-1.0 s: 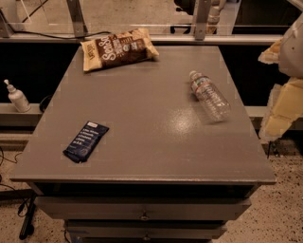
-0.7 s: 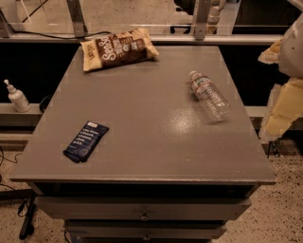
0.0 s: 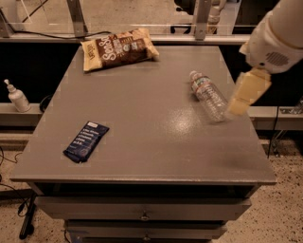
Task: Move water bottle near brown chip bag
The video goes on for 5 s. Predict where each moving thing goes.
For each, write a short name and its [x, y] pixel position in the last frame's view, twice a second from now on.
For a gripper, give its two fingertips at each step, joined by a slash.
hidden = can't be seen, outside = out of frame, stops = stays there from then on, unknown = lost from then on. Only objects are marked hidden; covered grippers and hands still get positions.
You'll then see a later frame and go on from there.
clear plastic water bottle: [210, 97] [210, 97] [210, 97] [210, 96] [212, 95] [205, 85] [192, 71] [173, 60] [153, 59] [140, 61] [133, 63]
robot gripper with yellow fingers: [228, 117]/[240, 50] [203, 102]/[227, 54] [189, 101]/[214, 61] [187, 103]/[212, 74] [191, 103]/[205, 85] [189, 91]/[199, 76] [177, 78]/[186, 63] [160, 67]/[168, 53] [141, 66]/[148, 52] [130, 70]/[137, 54] [124, 72]/[130, 57]

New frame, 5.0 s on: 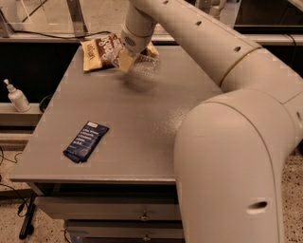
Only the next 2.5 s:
clear plastic water bottle: [133, 63] [131, 68] [132, 71] [133, 74] stops
robot gripper with yellow fingers: [124, 72]/[130, 57] [120, 78]/[127, 60] [115, 83]/[127, 57] [112, 86]/[128, 53] [114, 84]/[130, 51] [121, 79]/[137, 46]

